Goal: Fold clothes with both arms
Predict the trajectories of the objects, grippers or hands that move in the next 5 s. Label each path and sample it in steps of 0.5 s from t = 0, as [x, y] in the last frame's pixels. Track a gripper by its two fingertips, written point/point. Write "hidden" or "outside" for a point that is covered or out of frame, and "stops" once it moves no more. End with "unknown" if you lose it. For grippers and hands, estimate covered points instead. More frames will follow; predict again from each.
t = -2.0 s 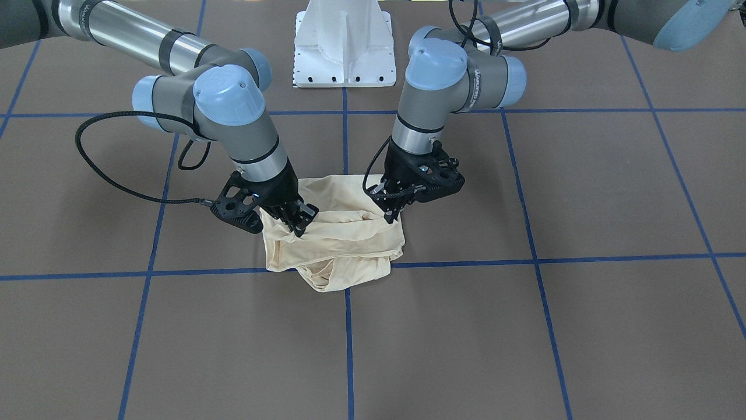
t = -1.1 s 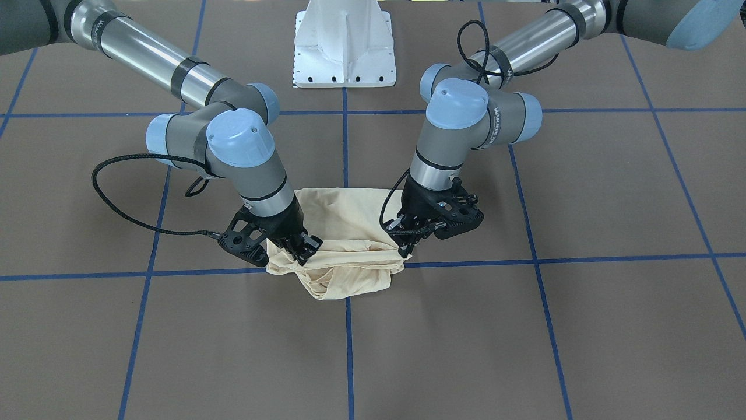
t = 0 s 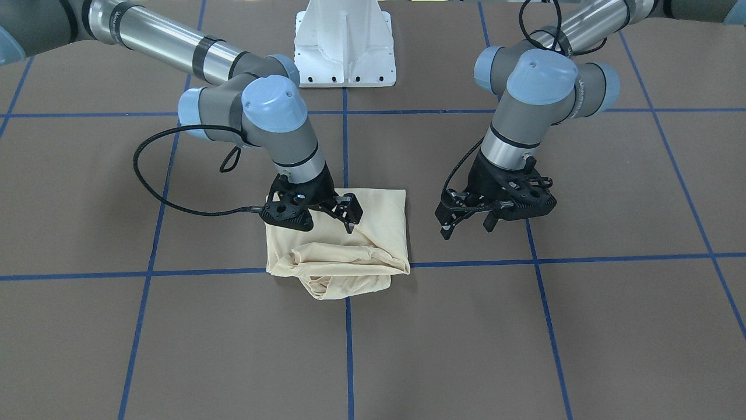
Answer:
robot's left gripper: [484, 231]/[445, 237] [497, 229]/[458, 235] [501, 229]/[462, 235] [503, 229]/[464, 236] [533, 219]/[491, 219] [641, 214]/[592, 206] outside/[744, 207] outside outside outside outside
robot's right gripper: [349, 232]/[309, 224] [356, 231]/[315, 231] [357, 278]/[314, 279] [351, 316]/[306, 319] [307, 313]/[256, 318] [160, 294]/[101, 303] outside outside outside outside outside

